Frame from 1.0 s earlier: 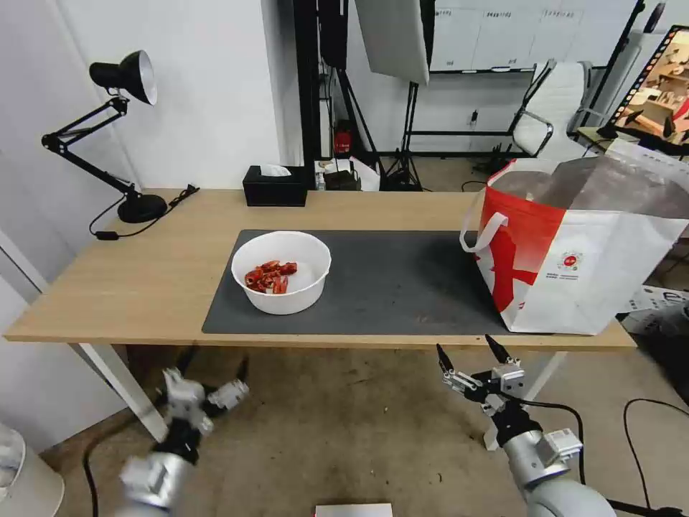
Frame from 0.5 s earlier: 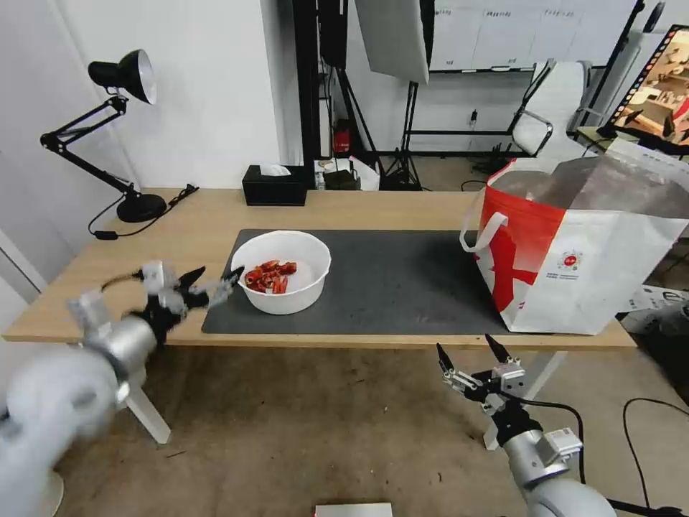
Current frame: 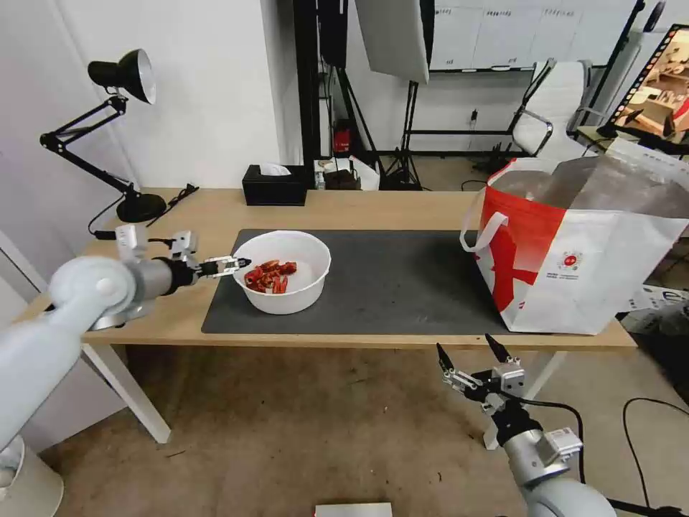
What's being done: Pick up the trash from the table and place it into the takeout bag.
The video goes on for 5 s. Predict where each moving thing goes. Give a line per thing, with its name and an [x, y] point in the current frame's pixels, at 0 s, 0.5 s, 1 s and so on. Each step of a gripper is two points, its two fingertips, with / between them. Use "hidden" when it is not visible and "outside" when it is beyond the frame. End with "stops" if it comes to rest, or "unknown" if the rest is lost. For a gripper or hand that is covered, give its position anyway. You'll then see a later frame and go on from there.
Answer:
white bowl of crayfish shells: [281, 273] [281, 273] [281, 274] [283, 274] [285, 242] [324, 209] [445, 127] [537, 120] [547, 123] [523, 154] [521, 176]
robot's left gripper: [214, 265]/[249, 259] [226, 269]/[258, 261] [237, 270]/[251, 267] [246, 263]/[246, 263] [245, 222]/[245, 222] [275, 194]/[275, 194] [395, 104]/[396, 104] [474, 101]/[475, 101] [485, 101]/[485, 101] [470, 127]/[470, 127] [492, 136]/[492, 136]

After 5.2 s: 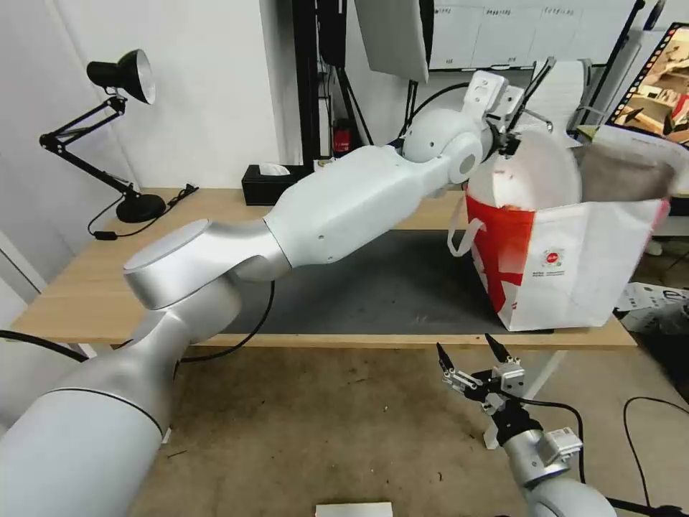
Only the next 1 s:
white bowl of crayfish shells: [523, 183] [525, 201] [527, 219]
robot's left gripper: [509, 130]/[521, 134] [482, 140]/[522, 151] [333, 230]/[376, 238]

